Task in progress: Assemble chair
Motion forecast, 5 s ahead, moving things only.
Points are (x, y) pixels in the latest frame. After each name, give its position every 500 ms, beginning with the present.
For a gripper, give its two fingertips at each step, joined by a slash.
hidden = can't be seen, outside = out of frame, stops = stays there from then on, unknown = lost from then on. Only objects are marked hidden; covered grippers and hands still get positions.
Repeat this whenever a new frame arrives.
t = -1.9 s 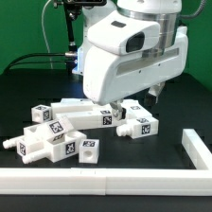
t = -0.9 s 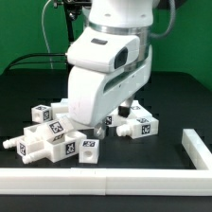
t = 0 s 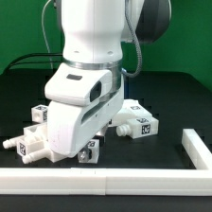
white cube nut: (89, 151) (103, 136) (94, 109) (76, 106) (48, 101) (20, 113) (20, 117) (17, 119) stops
gripper: (84, 160)/(97, 145) (102, 140)/(108, 133) (91, 115)/(98, 109) (66, 108)/(71, 102) (47, 106)/(53, 101) (18, 118)/(23, 112) (19, 122)/(24, 115) (20, 109)/(34, 96) (72, 104)/(92, 94) (73, 106)/(92, 96) (88, 104)/(118, 99)

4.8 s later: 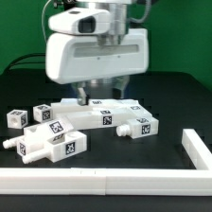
white threaded chair leg: (139, 128) (139, 128) (139, 128) (139, 128) (141, 125) (143, 123) (156, 109) (162, 104) (170, 106) (173, 109) (174, 112)
gripper: (86, 104)/(114, 99) (89, 104)/(122, 101) (109, 111)/(143, 113) (122, 116)/(150, 122) (128, 126)/(156, 132) (136, 127)/(148, 130) (152, 107)/(159, 111) (159, 106)/(162, 110) (172, 105)/(168, 111) (177, 105)/(171, 111) (177, 110)/(171, 116)

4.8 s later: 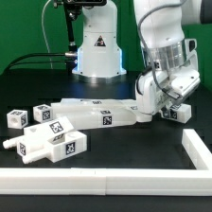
gripper: (176, 110)/(170, 116) (179, 108)/(169, 119) (179, 90)/(167, 102) (169, 94)/(161, 108) (148, 87)/(149, 101) (116, 88)/(131, 95) (90, 91)/(111, 92) (54, 99)/(76, 102) (49, 104)/(72, 108) (38, 122)/(62, 129) (38, 128)/(60, 136)

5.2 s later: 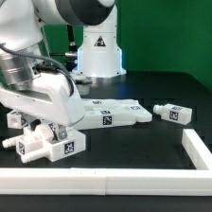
white threaded chair leg: (50, 130) (50, 127) (81, 103) (103, 96) (143, 96) (157, 103) (164, 114) (165, 117) (166, 122) (163, 125) (163, 125)
gripper: (37, 130)/(59, 138) (41, 130)/(55, 135) (66, 101)/(74, 107) (100, 93)/(101, 103) (141, 92)/(135, 103) (153, 94)/(145, 106) (164, 108)/(156, 119) (164, 110)/(157, 122) (166, 107)/(154, 126) (151, 93)/(142, 112) (143, 93)/(146, 112)

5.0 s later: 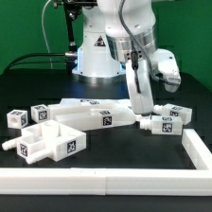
white chair seat with pegs: (49, 141) (49, 141) (49, 141) (49, 141) (49, 141) (49, 141) (49, 141) (49, 141) (52, 141) (63, 143) (84, 144)
white chair backrest: (99, 115) (99, 115) (99, 115) (99, 115) (99, 115) (99, 115) (99, 115) (99, 115) (100, 114) (105, 113) (106, 112)
gripper: (143, 93)/(146, 112) (111, 84)/(131, 97) (85, 104)/(116, 110) (58, 114)/(94, 114) (33, 135)/(67, 141) (44, 136)/(73, 146) (52, 145)/(80, 156) (59, 149)/(70, 153) (70, 153)/(71, 153) (75, 153)/(76, 154) (93, 155)/(94, 156)

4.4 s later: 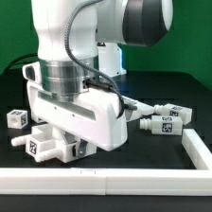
white chair seat with pegs: (59, 142) (80, 143) (101, 144) (120, 145) (128, 147) (137, 148) stops
gripper: (75, 153)/(76, 154) (90, 154)/(91, 155) (94, 156)/(94, 157) (110, 156)/(109, 157) (122, 159)/(121, 159) (123, 158)/(120, 160) (118, 140)/(116, 155) (108, 139)/(125, 154) (95, 135)/(135, 140) (92, 138)/(134, 137) (91, 142)/(125, 132)

